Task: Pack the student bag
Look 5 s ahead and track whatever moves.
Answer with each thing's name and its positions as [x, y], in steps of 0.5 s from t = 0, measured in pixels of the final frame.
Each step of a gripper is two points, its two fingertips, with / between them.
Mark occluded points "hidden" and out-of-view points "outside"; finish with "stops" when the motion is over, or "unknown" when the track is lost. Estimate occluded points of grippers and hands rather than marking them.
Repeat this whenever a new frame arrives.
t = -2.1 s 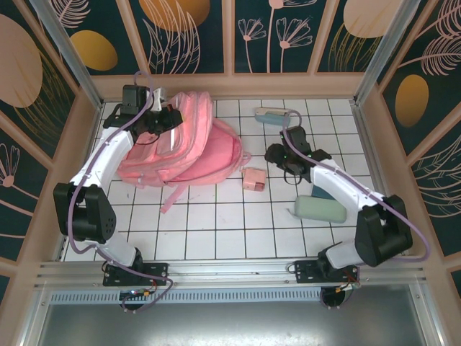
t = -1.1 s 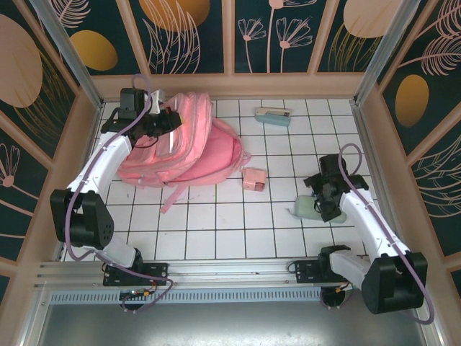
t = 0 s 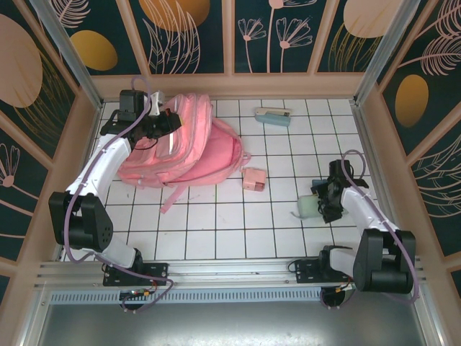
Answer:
green pencil case: [323, 206] [298, 179] [249, 155] [208, 158] [191, 160] [189, 161] [188, 161] [188, 161] [188, 161] [190, 163] [193, 166]
small pink box: [254, 180] [254, 180] [254, 180] [254, 180] [254, 180] [254, 180] [254, 180] [254, 180] [253, 176] [252, 170] hidden
robot's right gripper: [316, 196]/[325, 215] [302, 171]/[312, 185] [234, 140]/[247, 149] [191, 148]/[204, 154] [182, 152]/[204, 160] [204, 145]/[226, 154] [247, 165]/[269, 174] [243, 178]/[267, 184] [247, 181]/[266, 184] [233, 152]/[253, 157] [213, 145]/[230, 151]

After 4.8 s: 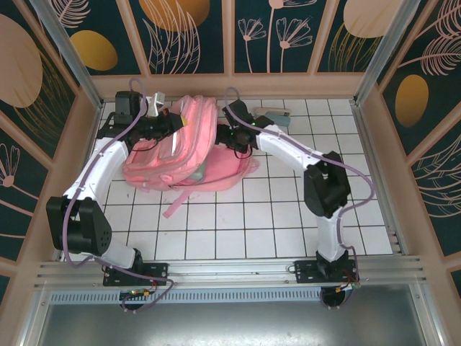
robot's right gripper: [215, 139]/[233, 145] [215, 138]/[232, 145] [208, 133]/[225, 140] [207, 133]/[224, 141] [199, 128]/[216, 138] [192, 132]/[212, 141] [190, 133]/[210, 140] [225, 142]/[247, 151] [294, 162]/[312, 181] [318, 183]/[331, 205] [319, 186]/[328, 199]

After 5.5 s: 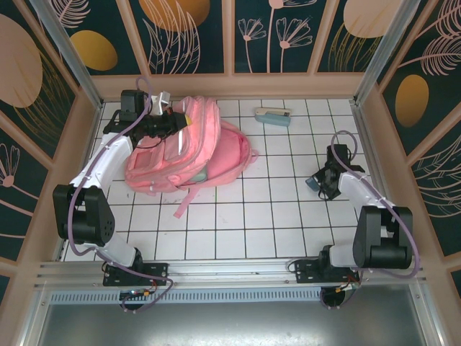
pink backpack: [188, 148] [188, 147] [190, 146] [191, 146] [182, 150] [171, 155] [163, 159] [165, 161] [167, 164] [169, 165] [171, 166]
green pencil case: [193, 169] [193, 169] [198, 168] [199, 168] [186, 170] [171, 172] [158, 174] hidden hidden hidden hidden
dark blue wallet: [319, 182] [264, 147] hidden hidden hidden hidden hidden hidden hidden hidden hidden
blue and cream stapler: [273, 117] [273, 117] [273, 117] [273, 117] [273, 117] [273, 117] [273, 117] [273, 117] [272, 117] [269, 122] [260, 134]
robot's left gripper: [189, 122]/[189, 122] [190, 121]/[190, 121] [190, 118]/[190, 118] [190, 118]/[190, 118] [187, 120]/[187, 120] [169, 127]/[170, 127] [147, 133]/[147, 133] [156, 147]/[156, 146] [163, 151]/[164, 151] [177, 154]/[178, 154] [181, 153]/[181, 153]
robot's right gripper: [323, 185]/[323, 185] [274, 151]/[274, 152] [216, 151]/[216, 151] [203, 151]/[214, 155] [244, 135]/[256, 141] [236, 147]/[246, 151] [208, 165]/[216, 167] [233, 141]/[243, 144] [270, 107]/[283, 112] [280, 96]/[294, 102] [278, 106]/[290, 112]

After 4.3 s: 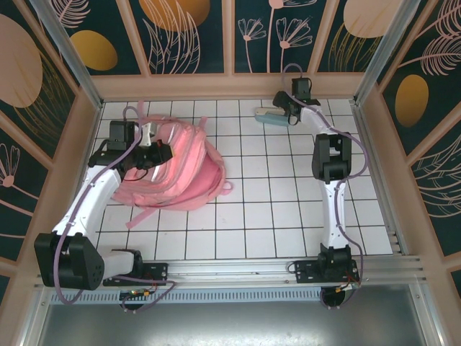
blue and cream stapler: [272, 117] [263, 129] [255, 142] [246, 154] [245, 160] [244, 167] [246, 169] [250, 171] [247, 160] [239, 152] [218, 160]
robot's left gripper: [172, 153]/[172, 153] [180, 153]/[181, 152] [182, 153]/[182, 153] [183, 155]/[183, 155] [184, 156]/[185, 156] [184, 155]/[185, 155] [185, 155]/[186, 155] [186, 154]/[186, 154] [186, 154]/[186, 154] [185, 145]/[185, 145] [185, 140]/[185, 140]
robot's right gripper: [278, 100]/[293, 107] [280, 98]/[294, 104] [271, 119]/[283, 124] [250, 142]/[265, 147] [242, 129]/[257, 132] [243, 153]/[257, 156] [246, 164]/[255, 164] [249, 169]/[262, 169] [258, 173]/[259, 173] [242, 157]/[243, 157] [203, 169]/[212, 171]

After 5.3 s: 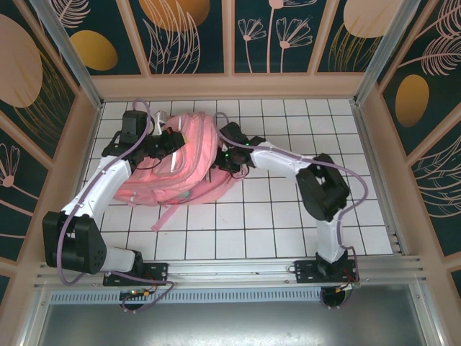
pink backpack: [175, 161] [175, 160] [181, 155] [212, 136] [241, 146] [245, 155] [244, 153] [243, 151] [238, 152] [238, 150] [246, 145]
green pencil case: [181, 187] [181, 186] [187, 181] [215, 159] [236, 168] hidden hidden hidden hidden hidden hidden
blue and cream stapler: [205, 164] [205, 164] [210, 160] [235, 146] [260, 160] hidden hidden hidden hidden hidden hidden
robot's left gripper: [185, 141]/[185, 141] [186, 142]/[186, 142] [183, 127]/[184, 127] [203, 99]/[203, 99] [261, 124]/[261, 124] [257, 145]/[265, 143] [199, 145]/[208, 140] [193, 180]/[200, 172] [198, 176]/[204, 167] [212, 171]/[212, 171] [221, 170]/[221, 170]
robot's right gripper: [208, 164]/[221, 167] [228, 162]/[243, 166] [231, 157]/[233, 157] [258, 138]/[260, 139] [288, 170]/[290, 171] [285, 187]/[287, 188] [290, 185]/[292, 186] [294, 168]/[307, 174] [265, 175]/[282, 180] [290, 170]/[306, 178] [253, 169]/[264, 171]

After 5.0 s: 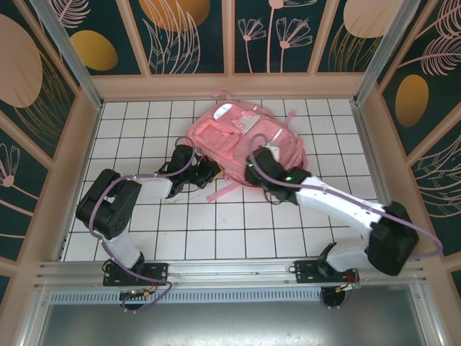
pink backpack: [246, 145] [246, 144] [246, 143] [247, 141] [249, 139] [251, 137] [253, 136] [252, 133] stops
robot's left gripper: [221, 170]/[221, 170] [222, 170]/[222, 170] [223, 170]/[223, 170] [222, 168]/[222, 168] [224, 167]/[224, 167] [227, 164]/[227, 164] [229, 161]/[229, 161] [228, 159]/[228, 159] [224, 156]/[224, 156] [224, 157]/[224, 157] [225, 159]/[226, 159]
robot's right gripper: [252, 170]/[262, 171] [223, 182]/[231, 182] [224, 180]/[232, 181] [228, 176]/[230, 176] [236, 175]/[236, 175] [237, 179]/[238, 179] [236, 173]/[241, 174] [232, 166]/[237, 167] [229, 162]/[230, 163] [231, 164]/[232, 164] [243, 175]/[243, 175]

